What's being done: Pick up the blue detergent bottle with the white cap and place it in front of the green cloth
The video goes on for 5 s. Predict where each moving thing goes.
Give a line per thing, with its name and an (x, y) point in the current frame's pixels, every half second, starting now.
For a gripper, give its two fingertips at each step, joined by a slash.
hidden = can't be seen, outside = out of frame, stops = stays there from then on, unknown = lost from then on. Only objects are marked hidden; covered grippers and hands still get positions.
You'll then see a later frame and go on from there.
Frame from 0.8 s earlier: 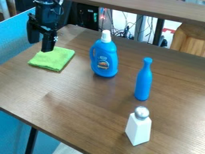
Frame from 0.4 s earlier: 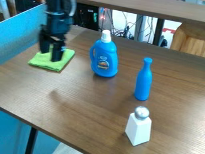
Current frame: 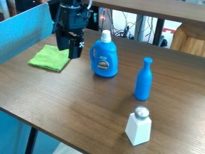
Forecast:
blue detergent bottle with white cap: (104, 56) (104, 56) (104, 56) (104, 56) (104, 56) (104, 56) (104, 56) (104, 55) (104, 57) (84, 49) (44, 60)
black robot gripper: (63, 49)/(74, 58) (72, 34)/(84, 43) (80, 29)/(92, 38) (78, 26)/(90, 34) (87, 28)/(98, 36) (92, 33)/(105, 41) (94, 38)/(108, 45) (97, 38)/(108, 42) (97, 41)/(107, 44) (74, 31)/(80, 35) (39, 41)/(40, 46)

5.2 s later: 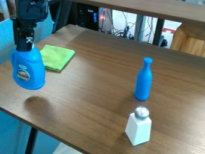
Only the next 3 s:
blue detergent bottle with white cap: (29, 65) (30, 71) (32, 72) (34, 73) (35, 73) stops
black robot gripper: (24, 45)/(24, 50) (23, 52)/(20, 59) (27, 54)/(24, 61) (36, 45)/(34, 52) (47, 32)/(48, 38) (89, 29)/(96, 37) (113, 34)/(122, 44)

